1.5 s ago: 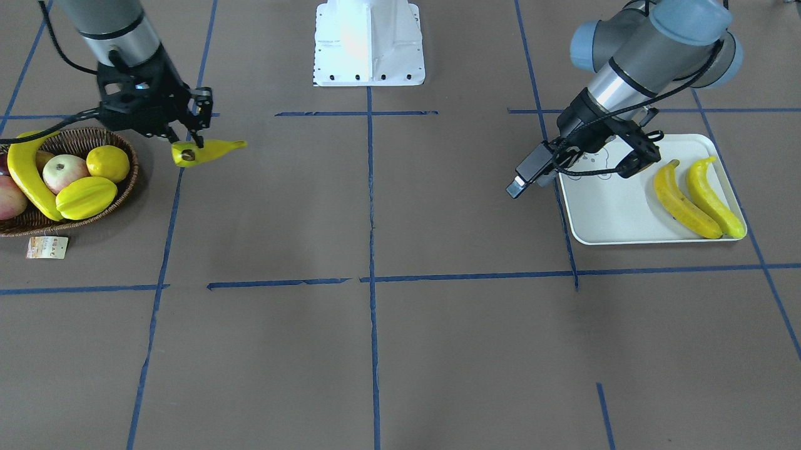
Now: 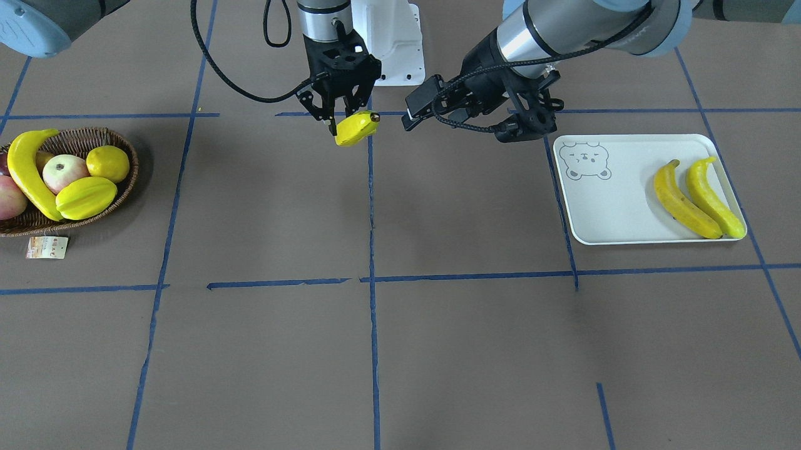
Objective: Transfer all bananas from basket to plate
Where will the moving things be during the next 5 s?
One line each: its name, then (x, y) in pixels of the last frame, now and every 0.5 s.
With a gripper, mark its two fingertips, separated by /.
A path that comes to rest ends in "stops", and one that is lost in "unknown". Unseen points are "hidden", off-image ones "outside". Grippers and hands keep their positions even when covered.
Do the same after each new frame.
yellow banana: (357, 129) (364, 124) (371, 119) (374, 117) (375, 117) (377, 116) (378, 116) (379, 116) (379, 115) (416, 129) (472, 150)
robot's left gripper: (450, 124)/(408, 126) (430, 116)/(390, 116) (414, 109)/(382, 110) (407, 106)/(377, 107) (404, 105)/(376, 107) (401, 105)/(375, 106) (397, 105)/(376, 106) (393, 103)/(376, 104) (390, 102)/(375, 102) (393, 105)/(377, 105) (420, 126)/(405, 128)
robot's right gripper: (350, 128)/(335, 133) (364, 118)/(350, 124) (367, 117)/(353, 122) (371, 115)/(357, 121) (372, 114)/(358, 120) (373, 113)/(359, 119) (375, 113)/(361, 119) (375, 113)/(361, 119) (375, 112)/(361, 118) (382, 104)/(348, 119) (377, 89)/(334, 109)

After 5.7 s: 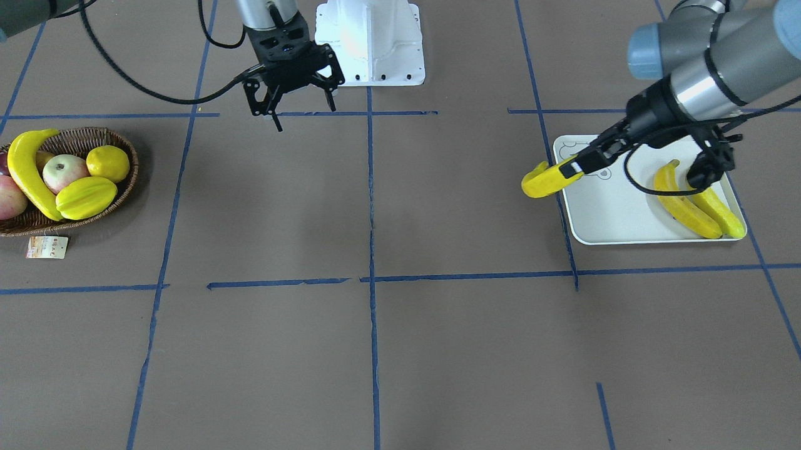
yellow banana: (551, 179) (581, 175) (610, 171) (640, 166) (651, 189) (656, 200) stops
robot's left gripper: (572, 165)/(563, 173) (640, 155)/(632, 163) (657, 156)/(649, 164) (661, 162)/(653, 169) (689, 180)/(673, 194) (697, 183)/(672, 200) (669, 181)/(638, 190) (658, 180)/(626, 188) stops
robot's right gripper: (331, 109)/(283, 128) (277, 129)/(226, 147) (268, 133)/(216, 151) (268, 134)/(216, 152) (269, 135)/(217, 152) (260, 136)/(208, 153) (189, 135)/(138, 154) (83, 128)/(30, 144) (45, 143)/outside (43, 147)/outside (51, 153)/(1, 161)

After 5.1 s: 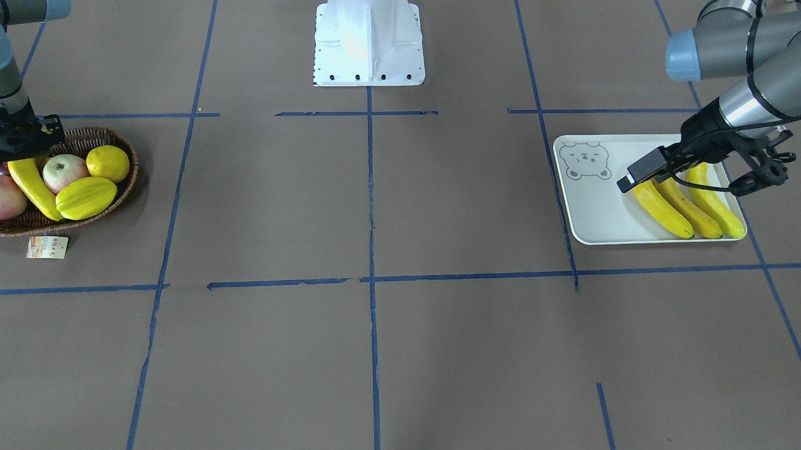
yellow banana: (29, 172) (18, 182) (6, 192) (80, 187) (178, 179) (276, 171) (331, 162) (382, 152) (386, 149) (391, 146) (395, 143)
pale green-pink apple: (65, 174) (68, 166) (71, 158) stops
robot's left gripper: (653, 180)/(621, 188) (651, 180)/(619, 188) (647, 179)/(614, 187) (621, 177)/(587, 180) (571, 174)/(537, 177) (511, 165)/(477, 178) (456, 154)/(421, 175) (433, 153)/(398, 174) (426, 150)/(392, 170) (421, 153)/(394, 169) (417, 156)/(396, 168)
robot's right gripper: (49, 155)/(5, 162) (32, 159)/(6, 163) outside (31, 160)/(0, 163) (167, 159)/(141, 164) (288, 155)/(264, 160) (358, 152)/(336, 156) (382, 142)/(361, 146) (386, 138)/(365, 143) (388, 136)/(366, 140) (392, 132)/(370, 137)

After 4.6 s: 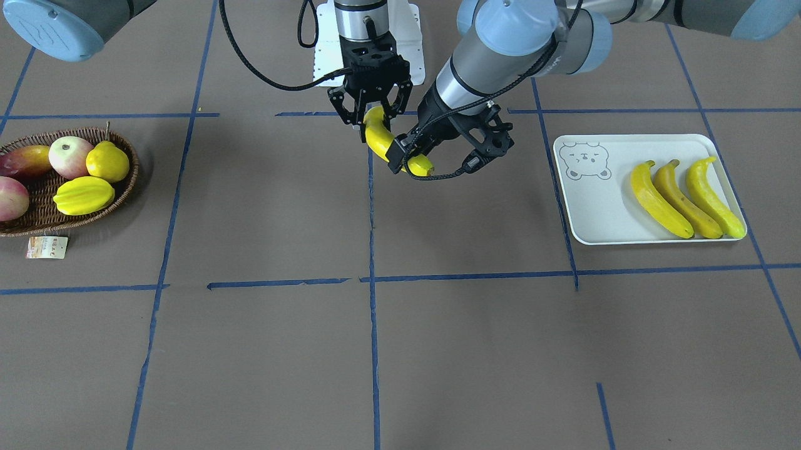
yellow banana: (392, 145) (395, 142) (405, 144) (446, 153) (519, 164) (624, 171) (636, 188) (640, 197) (638, 200) stops
robot's left gripper: (420, 154)/(394, 169) (415, 157)/(398, 166) (419, 159)/(404, 167) (468, 175)/(455, 184) (567, 185)/(554, 192) (635, 185)/(622, 192) (645, 198)/(632, 204) (650, 205)/(635, 212) (664, 197)/(634, 209) (731, 188)/(691, 188) outside/(776, 161)
robot's right gripper: (388, 135)/(367, 139) (392, 132)/(370, 137) (405, 111)/(357, 123) (375, 98)/(326, 113) (313, 122)/(262, 139) (213, 151)/(161, 170) (118, 154)/(63, 178) (80, 152)/(24, 178) (47, 150)/outside outside outside

